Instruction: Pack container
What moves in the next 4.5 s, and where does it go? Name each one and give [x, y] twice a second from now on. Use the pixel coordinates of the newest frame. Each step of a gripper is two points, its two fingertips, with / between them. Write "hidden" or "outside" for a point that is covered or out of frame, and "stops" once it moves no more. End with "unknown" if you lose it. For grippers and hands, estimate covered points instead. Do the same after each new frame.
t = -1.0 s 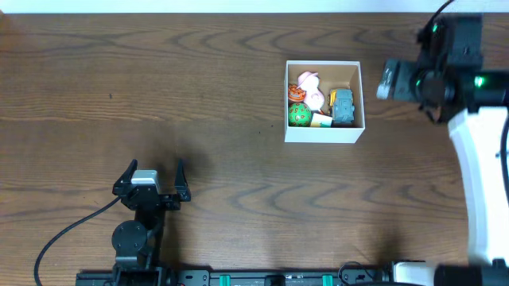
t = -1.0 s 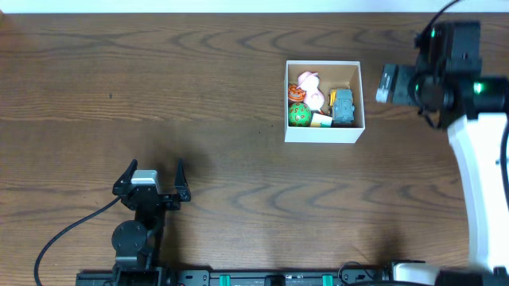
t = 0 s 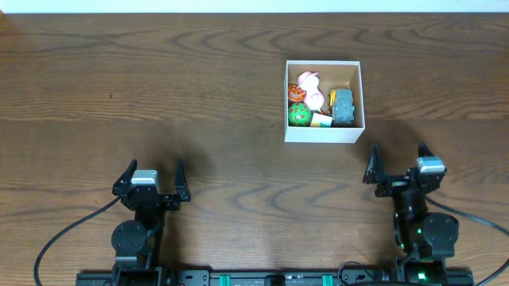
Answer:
robot's right gripper: [374, 145]/[418, 143] [378, 151]/[425, 148] [368, 158]/[412, 155] stops

